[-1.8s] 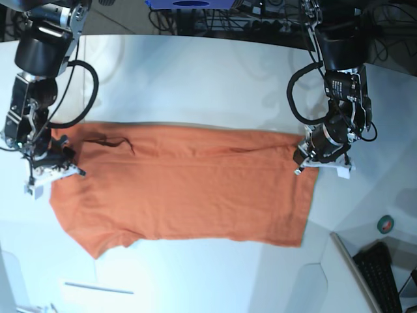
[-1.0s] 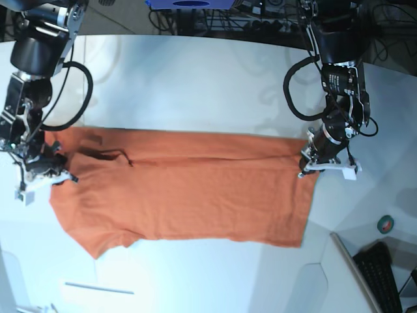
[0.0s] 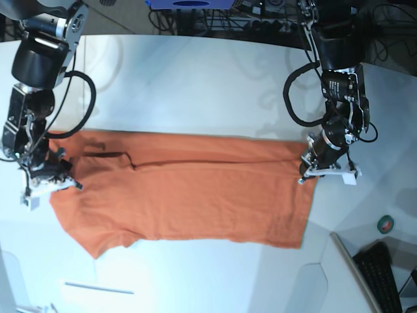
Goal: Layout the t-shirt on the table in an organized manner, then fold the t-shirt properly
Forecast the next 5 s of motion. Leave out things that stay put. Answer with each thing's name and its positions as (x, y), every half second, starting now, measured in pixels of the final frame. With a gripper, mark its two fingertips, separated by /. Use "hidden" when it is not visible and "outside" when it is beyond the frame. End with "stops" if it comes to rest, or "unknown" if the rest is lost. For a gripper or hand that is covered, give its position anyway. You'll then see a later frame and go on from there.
robot's left gripper: (306, 175)/(306, 176) (315, 178)/(300, 197) (337, 174)/(323, 191) (293, 176)/(293, 176) (290, 165)/(290, 165) (314, 153)/(314, 153) (330, 162)/(330, 162) (292, 139)/(292, 139) (302, 151)/(302, 151) (314, 141)/(314, 141) (335, 145)/(335, 146)
robot's right gripper: (64, 187)/(64, 187) (70, 189)/(54, 178) (60, 180)/(41, 170) (62, 171)/(62, 171) (104, 168)/(104, 168) (106, 155)/(106, 155) (104, 155)/(103, 155) stops

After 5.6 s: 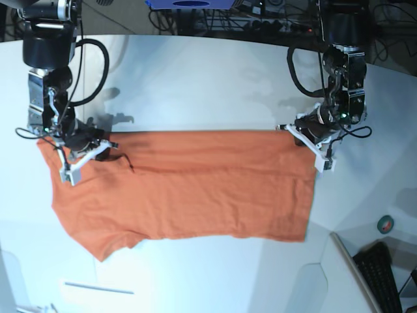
robot's left gripper: (299, 142)/(299, 142) (332, 147)/(332, 147) (299, 133)/(299, 133) (315, 139)/(315, 139) (347, 157)/(347, 157) (306, 141)/(306, 141) (338, 143)/(338, 143) (350, 121)/(350, 122) stops
robot's right gripper: (102, 155)/(102, 155) (101, 155)/(101, 155) (102, 155)/(101, 155) (102, 156)/(101, 155) (102, 156)/(101, 155) (102, 155)/(101, 155) (95, 150)/(94, 150) (52, 153)/(52, 152) (39, 148)/(28, 132) stops

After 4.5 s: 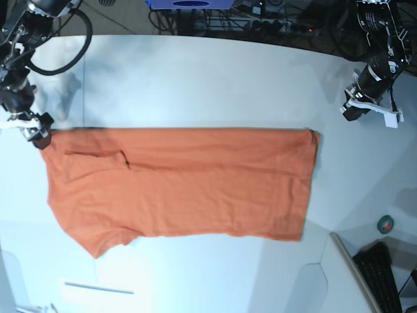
robot's left gripper: (348, 119)/(348, 119) (348, 119)/(348, 119) (348, 119)/(348, 119) (345, 113)/(345, 113) (345, 113)/(345, 113) (345, 114)/(345, 114) (345, 114)/(345, 114) (346, 125)/(346, 125) (346, 124)/(345, 125) (347, 131)/(347, 132) (347, 131)/(347, 131)

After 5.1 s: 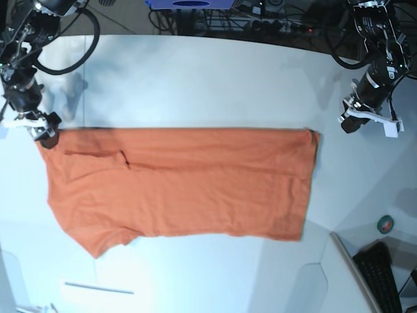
robot's left gripper: (347, 131)/(347, 131) (347, 131)/(347, 131) (347, 131)/(347, 131) (347, 131)/(347, 131) (351, 127)/(342, 133) (355, 124)/(339, 136) (350, 114)/(335, 126) (350, 114)/(335, 126) (348, 118)/(333, 131) (344, 124)/(330, 137) (323, 143)/(309, 156)
robot's right gripper: (46, 147)/(35, 130) (46, 147)/(35, 130) (50, 145)/(39, 128) (50, 145)/(38, 128) (42, 149)/(31, 131) (41, 146)/(30, 129) (42, 147)/(31, 129) (45, 143)/(35, 125) (46, 141)/(35, 124) (47, 139)/(42, 120) (44, 149)/(41, 129)

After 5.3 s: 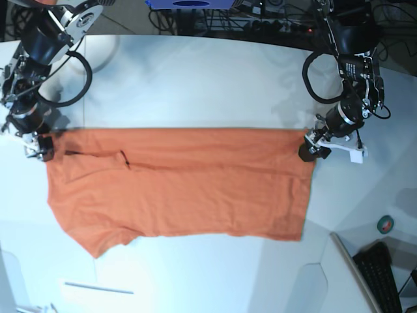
orange t-shirt: (178, 184) (178, 183) (180, 136) (184, 123) (189, 111) stops
robot's left gripper: (317, 143)/(304, 156) (310, 141)/(309, 142) (326, 98)/(325, 99) (331, 79)/(330, 80) (340, 80)/(332, 85) (384, 84)/(368, 98) (384, 92)/(384, 92) (385, 98)/(385, 98) stops
robot's right gripper: (44, 155)/(41, 134) (43, 139)/(43, 138) (30, 101)/(29, 99) (40, 69)/(39, 67) (33, 69)/(32, 64) (8, 113)/(4, 105) (58, 179)/(50, 173) (70, 197)/(61, 191) (72, 201)/(63, 196) (76, 210)/(67, 204) (100, 210)/(90, 206)

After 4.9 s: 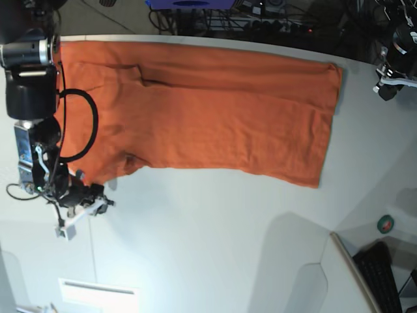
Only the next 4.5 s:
robot's left gripper: (385, 98)/(385, 98) (385, 97)/(385, 97) (385, 97)/(384, 97) (385, 97)/(385, 97) (385, 97)/(385, 97) (385, 132)/(381, 135) (355, 175)/(332, 185) (325, 184)/(300, 189) (325, 183)/(299, 190) (305, 187)/(303, 187)
robot's right gripper: (102, 212)/(93, 209) (97, 214)/(86, 211) (85, 201)/(75, 198) (90, 196)/(79, 194) (94, 191)/(83, 188) (94, 189)/(93, 188) (106, 200)/(105, 200) (92, 203)/(91, 203) (88, 200)/(87, 200) (86, 195)/(85, 194)

